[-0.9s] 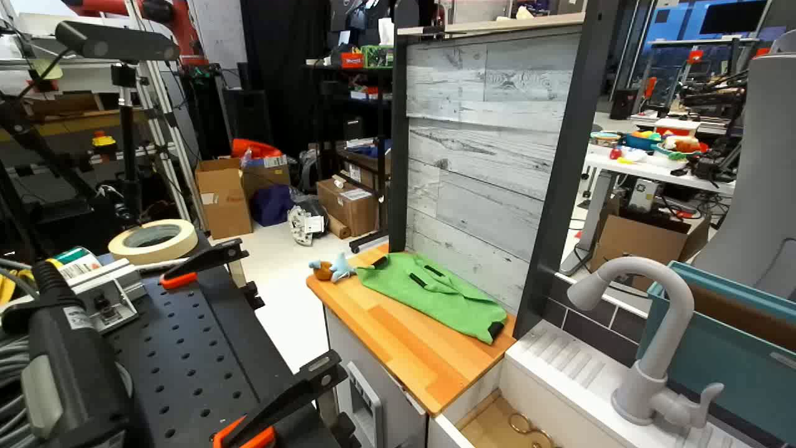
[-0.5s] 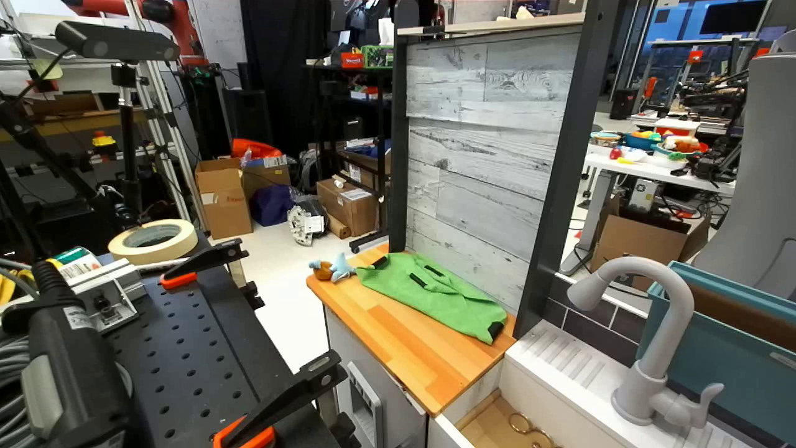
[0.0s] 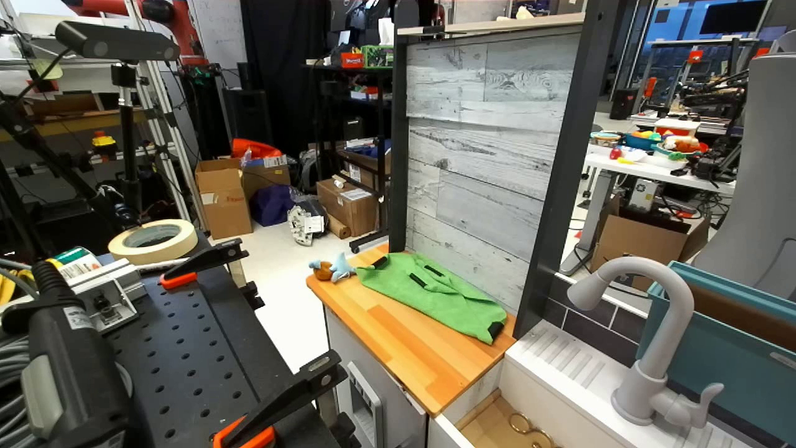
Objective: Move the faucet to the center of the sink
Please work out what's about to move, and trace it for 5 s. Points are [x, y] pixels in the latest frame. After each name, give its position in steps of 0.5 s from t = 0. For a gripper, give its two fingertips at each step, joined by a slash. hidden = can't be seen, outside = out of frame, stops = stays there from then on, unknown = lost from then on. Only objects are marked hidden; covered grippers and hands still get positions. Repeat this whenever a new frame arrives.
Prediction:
gripper: outside [390, 4]/outside [427, 125]/[366, 94] [494, 196]/[438, 156] [576, 254]/[524, 204] [614, 303]/[572, 245] [616, 302]/[587, 247] [629, 298]/[607, 245] [628, 285]/[613, 234] [630, 296]/[616, 245] [610, 296]/[604, 272]

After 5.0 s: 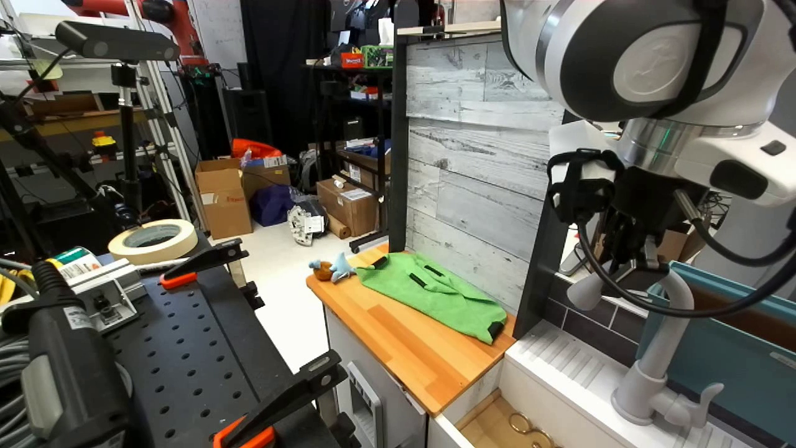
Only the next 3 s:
gray toy faucet: [644, 324] [644, 325] [639, 332] [645, 350] [655, 357] stops
gripper: [610, 296]/[604, 272] [608, 294]/[604, 280] [604, 308]/[596, 294] [652, 355]/[633, 339] [682, 369]/[656, 355] [714, 381]/[663, 358] [747, 401]/[626, 356]

